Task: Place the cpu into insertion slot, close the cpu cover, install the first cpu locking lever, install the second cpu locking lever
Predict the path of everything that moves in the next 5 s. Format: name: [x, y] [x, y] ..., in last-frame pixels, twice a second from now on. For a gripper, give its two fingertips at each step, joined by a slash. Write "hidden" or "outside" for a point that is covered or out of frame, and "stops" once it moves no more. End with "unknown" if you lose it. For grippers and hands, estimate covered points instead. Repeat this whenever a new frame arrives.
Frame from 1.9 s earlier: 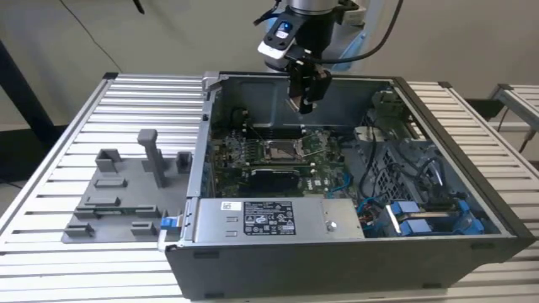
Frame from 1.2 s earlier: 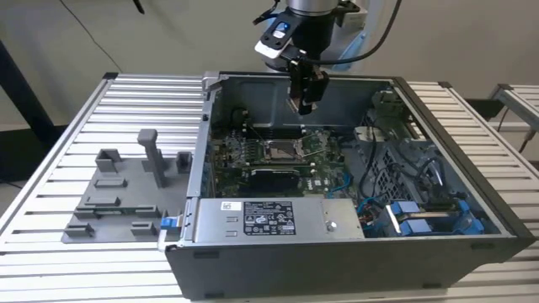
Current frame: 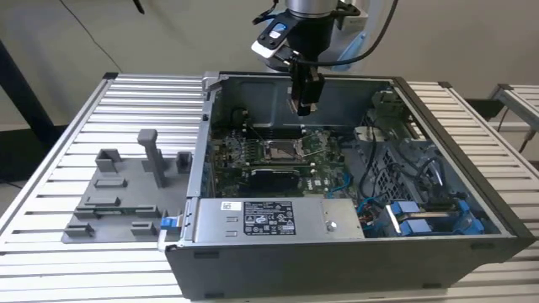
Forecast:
square CPU chip: [302, 104] [302, 104] [302, 104] [301, 104] [300, 105] [298, 106] [297, 108] [296, 110] [295, 112] stops
gripper: [303, 114]/[297, 101] [303, 114]/[297, 101] [303, 114]/[297, 100] [302, 114]/[297, 100] [300, 114]/[295, 101] [297, 116]/[293, 102] [296, 117]/[292, 104] [295, 119]/[291, 105] [293, 122]/[290, 108] stops

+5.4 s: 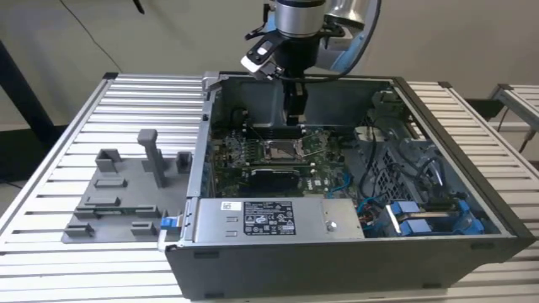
square CPU chip: [293, 116] [291, 118] [290, 121] [288, 124] [287, 127] [286, 130] [285, 133] [285, 135] [284, 137] stops
gripper: [292, 124]/[289, 111] [290, 127]/[287, 113] [289, 129]/[285, 116] [287, 133]/[284, 119] [286, 136]/[283, 122] [285, 139]/[282, 125] [284, 142]/[282, 128] [284, 145]/[281, 131] [284, 146]/[281, 132] stops

